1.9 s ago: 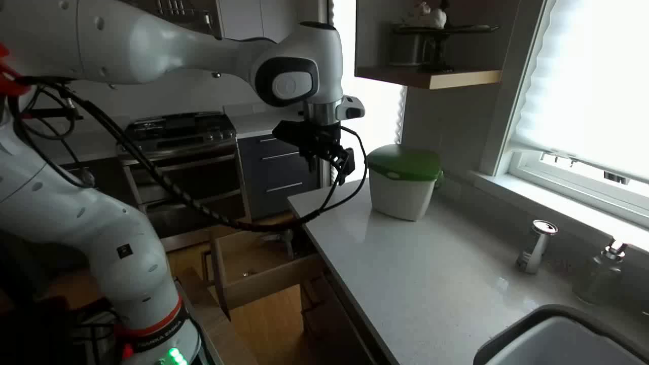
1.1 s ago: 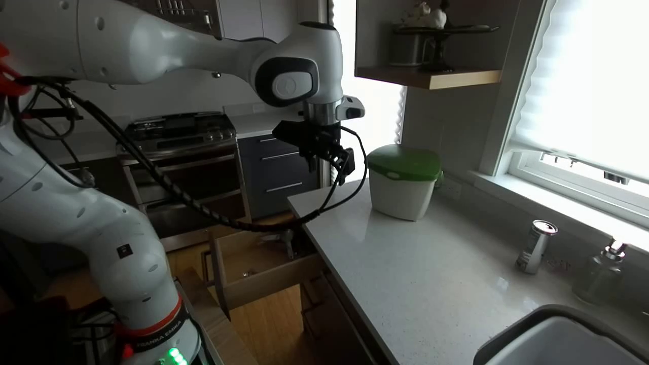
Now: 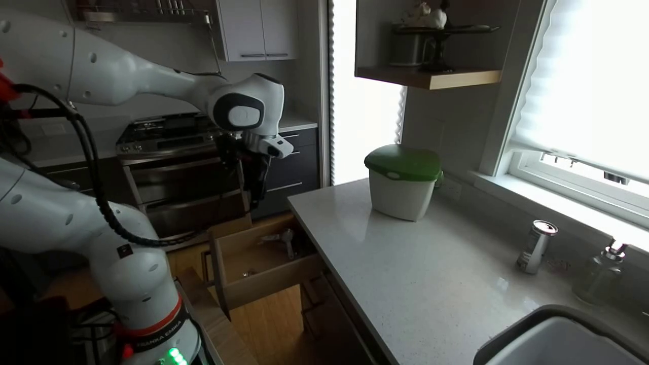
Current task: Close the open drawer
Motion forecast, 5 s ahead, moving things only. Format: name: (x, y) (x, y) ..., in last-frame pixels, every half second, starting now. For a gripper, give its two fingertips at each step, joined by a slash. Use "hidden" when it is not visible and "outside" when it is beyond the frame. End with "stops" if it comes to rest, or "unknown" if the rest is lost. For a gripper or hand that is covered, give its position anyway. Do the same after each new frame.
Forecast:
gripper: (255, 208)/(248, 192) (242, 208)/(240, 192) (243, 207)/(241, 191) (223, 215)/(222, 201) (203, 227)/(206, 212) (208, 237)/(210, 221) (209, 248)/(210, 233) (207, 250)/(207, 234) (203, 256)/(203, 240) (204, 260)/(204, 245) (217, 258)/(217, 242)

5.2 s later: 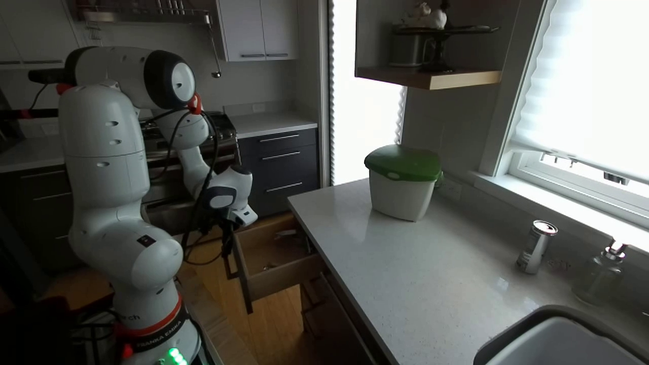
wooden drawer with dark front: (286, 259) (299, 255) (315, 250) (325, 247) (330, 246) (334, 245) stops
gripper: (225, 257)/(224, 240) (241, 252)/(242, 236) (262, 251)/(262, 235) (274, 244)/(274, 229) (279, 238)/(279, 223) (286, 231)/(285, 219) (292, 229)/(289, 217) (296, 223)/(291, 212) (276, 230)/(269, 221) stops

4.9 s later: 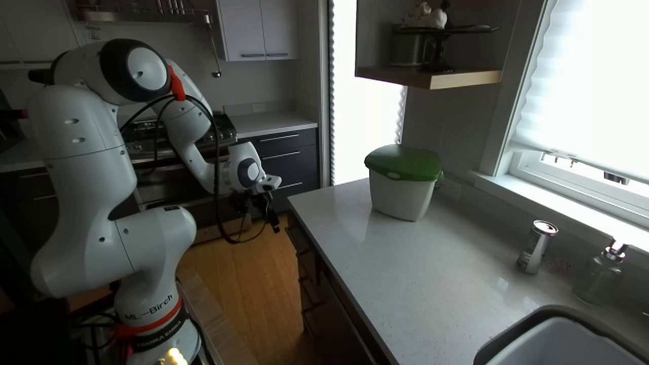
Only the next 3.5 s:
gripper: (278, 231)/(269, 223) (281, 236)/(272, 226) (285, 240)/(277, 228) (294, 246)/(286, 234) (295, 251)/(287, 239) (285, 257)/(276, 246) (270, 251)/(263, 238) (276, 222)/(268, 207)

